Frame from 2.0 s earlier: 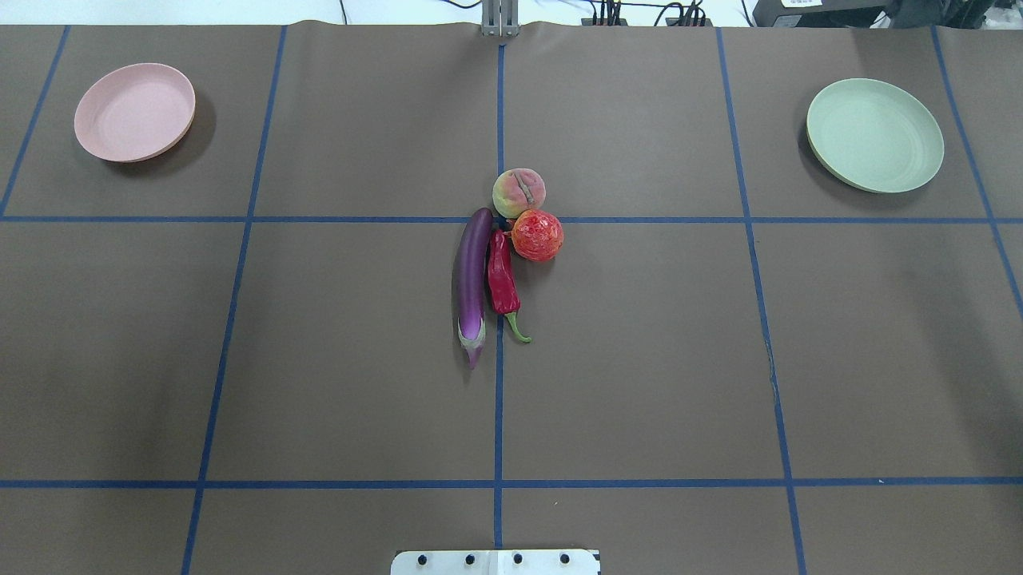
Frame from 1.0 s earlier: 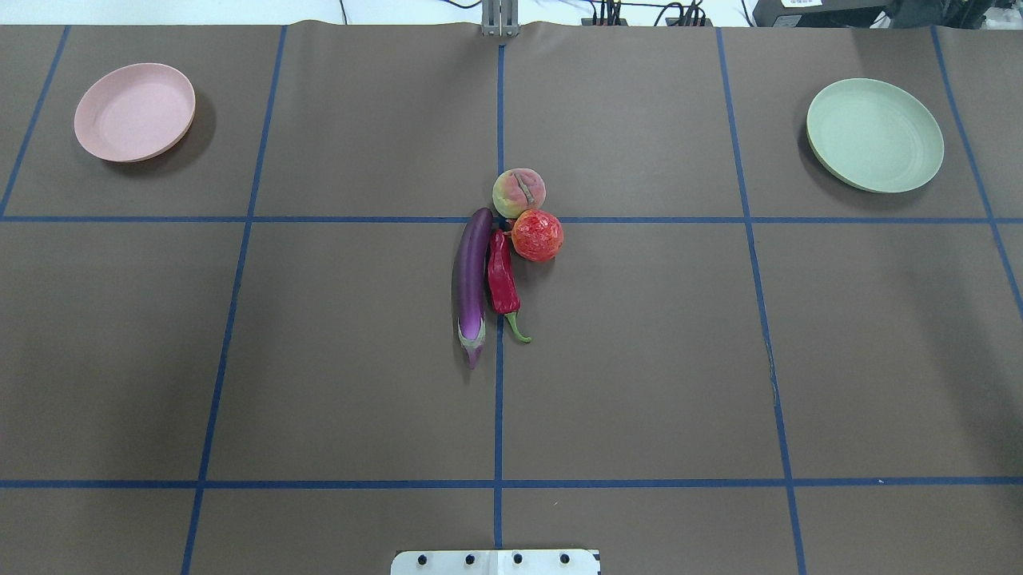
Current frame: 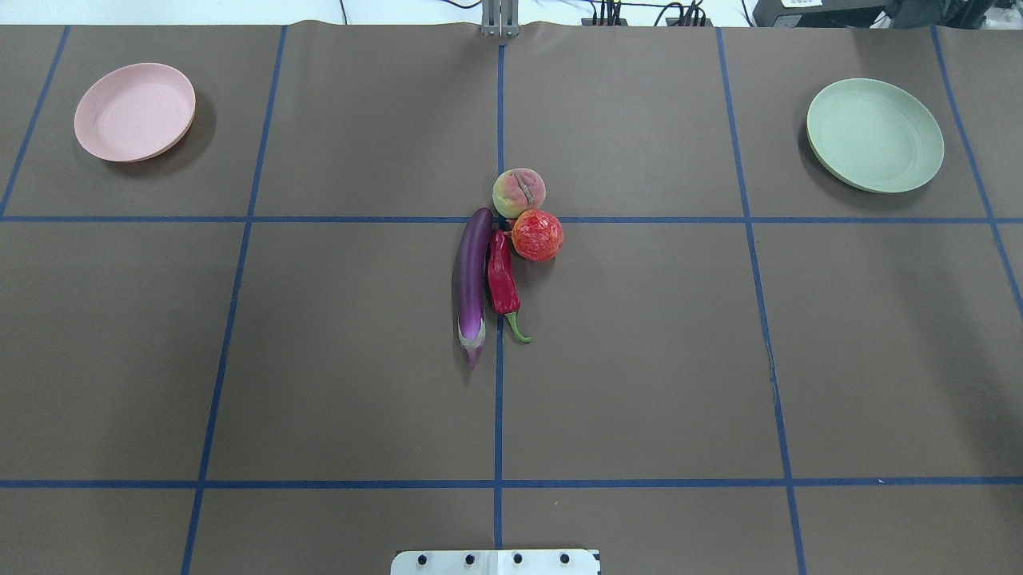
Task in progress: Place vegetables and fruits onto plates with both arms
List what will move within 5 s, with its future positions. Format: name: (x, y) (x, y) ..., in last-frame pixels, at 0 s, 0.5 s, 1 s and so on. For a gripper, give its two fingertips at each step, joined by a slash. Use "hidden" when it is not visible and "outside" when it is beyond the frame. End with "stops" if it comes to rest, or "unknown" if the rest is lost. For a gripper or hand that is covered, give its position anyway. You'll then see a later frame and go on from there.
purple eggplant: (473, 284) (473, 284) (473, 284) (473, 284) (473, 284) (473, 284) (473, 284) (471, 283) (470, 281) (467, 275) (438, 242)
robot's left gripper: outside outside (49, 118)/(114, 136) (222, 190)/(292, 191) (363, 271)/(431, 271) (415, 297)/(477, 296) (438, 309)/(497, 309) (442, 311)/(495, 311) (455, 313)/(483, 313) (458, 311)/(479, 311) (426, 279)/(448, 277)

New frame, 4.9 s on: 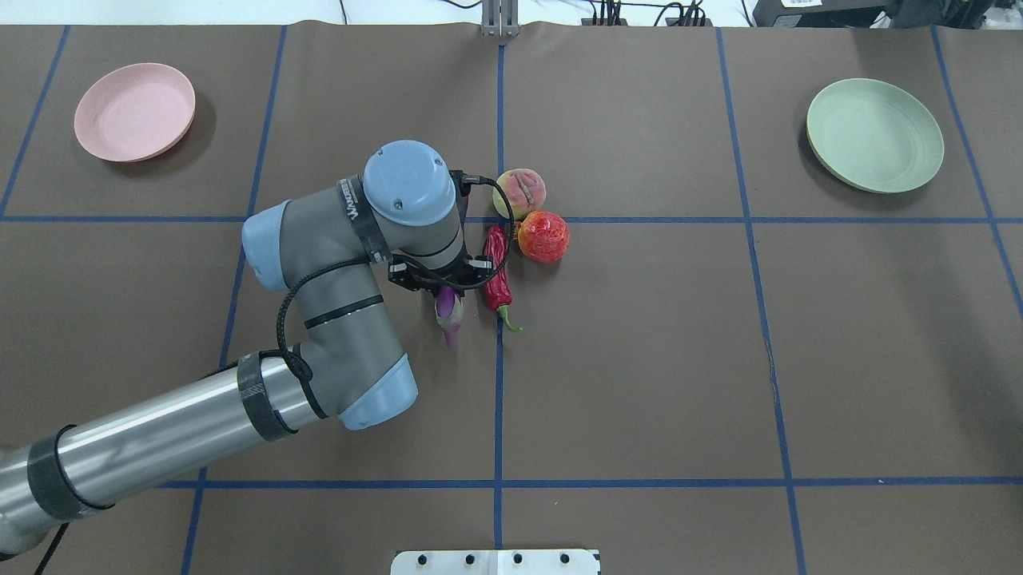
purple eggplant: (452, 259) (402, 200) (330, 138) (218, 75) (159, 72) (115, 75) (115, 84) (114, 91) stops
robot's left gripper: (439, 293)/(461, 293) (389, 236)/(412, 235) (314, 169)/(339, 169) (202, 102)/(227, 105) (119, 85)/(144, 89) (96, 96)/(121, 101) (92, 108)/(116, 114) (69, 103)/(122, 118) (60, 98)/(124, 115) stops
robot's right gripper: outside outside (897, 107)/(961, 106) (755, 124)/(821, 123) (634, 143)/(700, 143) (588, 155)/(652, 153) (561, 168)/(623, 167) (533, 189)/(593, 182) (523, 207)/(579, 190) (520, 222)/(573, 201) (520, 236)/(572, 214)

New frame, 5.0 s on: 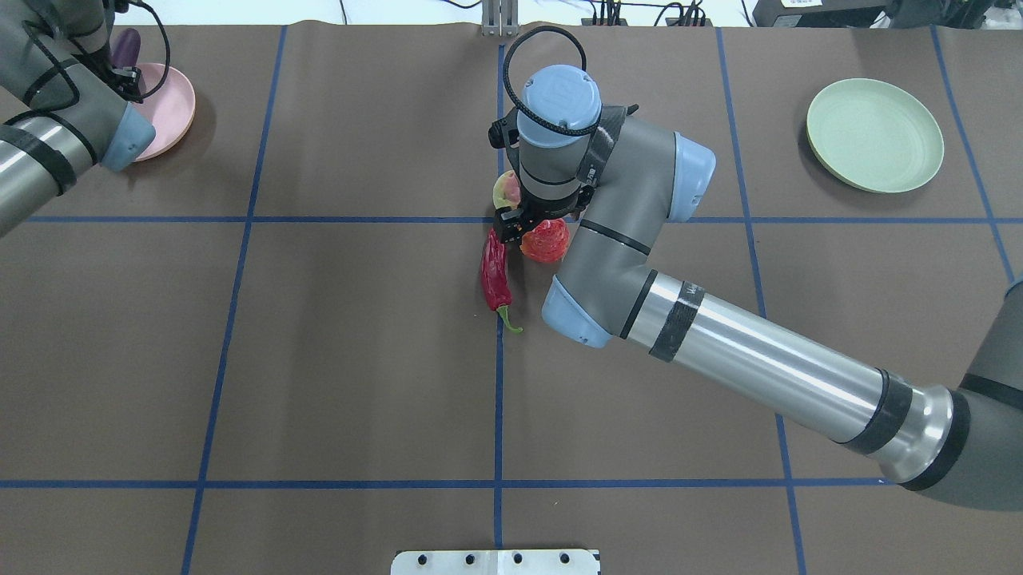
red chili pepper: (497, 273) (497, 273) (497, 273) (497, 273) (497, 273) (497, 273) (497, 273) (497, 273) (497, 273) (493, 252) (445, 175)
red pomegranate: (543, 238) (545, 238) (541, 225) (569, 185) (632, 133) (731, 90) (809, 75) (856, 85) (874, 98) (888, 108) (898, 121)
robot's left gripper: (58, 93)/(123, 110) (60, 91)/(125, 108) (81, 83)/(145, 99) (142, 87)/(206, 99) (270, 157)/(334, 159) (394, 228)/(458, 222) (460, 262)/(519, 255) (474, 291)/(527, 286) (481, 304)/(524, 301) (485, 286)/(505, 284) (440, 216)/(460, 211)
robot's right gripper: (520, 237)/(571, 215) (521, 244)/(568, 224) (517, 237)/(560, 219) (531, 196)/(578, 181) (603, 134)/(652, 118) (711, 95)/(758, 75) (795, 79)/(841, 55) (840, 92)/(885, 70) (857, 104)/(901, 82) (873, 114)/(916, 92) (882, 128)/(924, 107)

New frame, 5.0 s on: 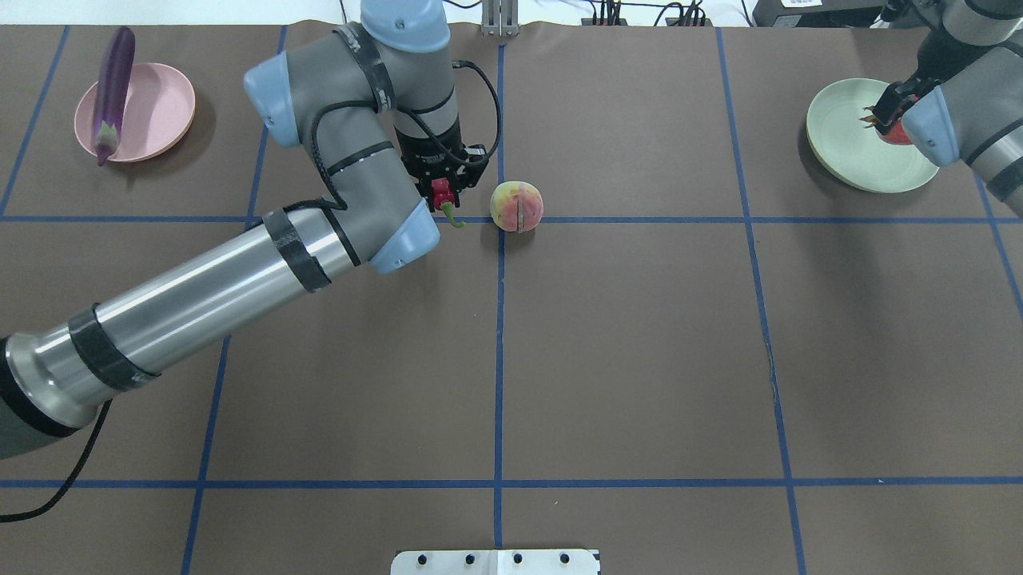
red chili pepper: (443, 171) hidden hidden hidden (96, 27) (121, 72) (141, 94) (144, 103) (147, 113) stops
red pomegranate: (898, 121) (888, 136) (877, 151) (870, 162) stops
robot's left gripper: (436, 212)/(457, 208) (360, 149)/(383, 147) (247, 75)/(272, 77) (110, 35)/(138, 41) (67, 63)/(91, 70) (97, 101)/(119, 108) (108, 117)/(129, 125) (96, 106)/(145, 124) (73, 75)/(137, 98) (53, 46)/(121, 67) (46, 39)/(115, 60)
robot's right gripper: (883, 129)/(924, 108) (876, 156)/(915, 136) (860, 168)/(898, 147) (858, 151)/(904, 126) (846, 115)/(894, 97) (807, 86)/(861, 77) (746, 90)/(804, 90) (674, 121)/(734, 125) (594, 158)/(656, 162) (521, 181)/(583, 182) (499, 194)/(557, 192)

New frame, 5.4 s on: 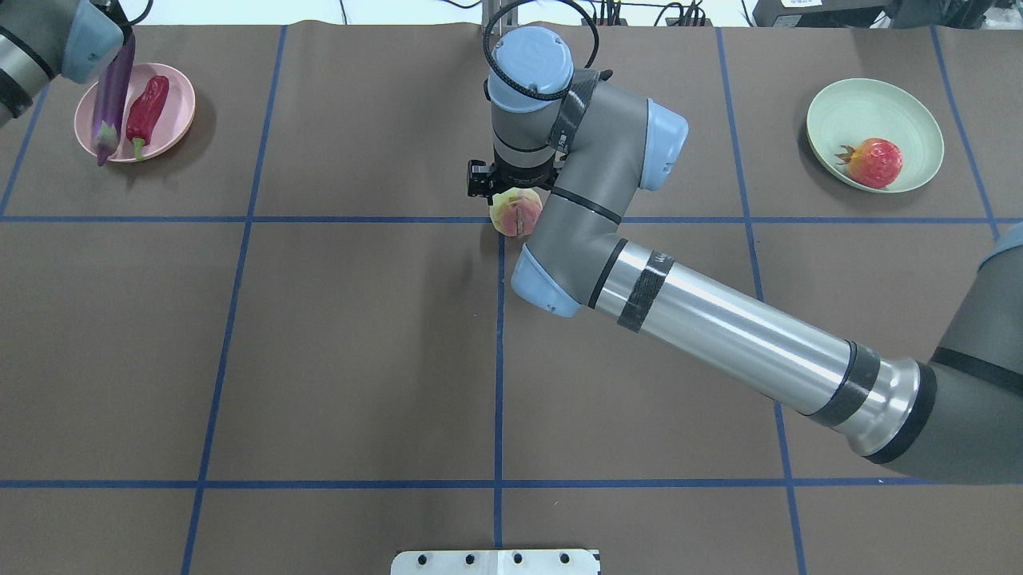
pink-green peach: (516, 211) (516, 211) (516, 211) (516, 199) (549, 156) (652, 97) (764, 49) (850, 50) (896, 72) (904, 105) (886, 105)
robot's left gripper: (44, 38)/(113, 59) (42, 38)/(111, 59) (28, 23)/(102, 45) outside/(74, 58) outside/(36, 130) outside/(15, 150) outside outside outside outside outside
robot's right gripper: (494, 198)/(552, 194) (493, 203)/(548, 198) (492, 218)/(547, 211) (491, 209)/(538, 205) (504, 161)/(554, 160) (596, 99)/(648, 98) (740, 56)/(790, 45) (834, 43)/(884, 29) (875, 84)/(924, 70) (882, 116)/(929, 104) (892, 108)/(945, 99)

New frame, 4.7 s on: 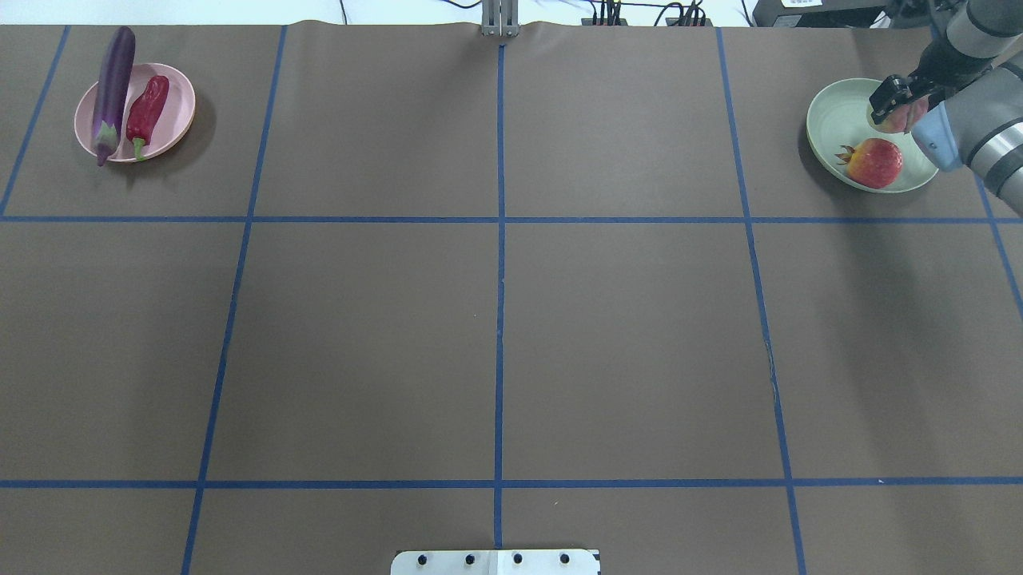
pink-green peach: (900, 110) (878, 102) (881, 110) stops
robot's right gripper: (880, 117)/(928, 106) (912, 100)/(965, 93) (970, 105)/outside outside outside outside outside outside outside outside outside

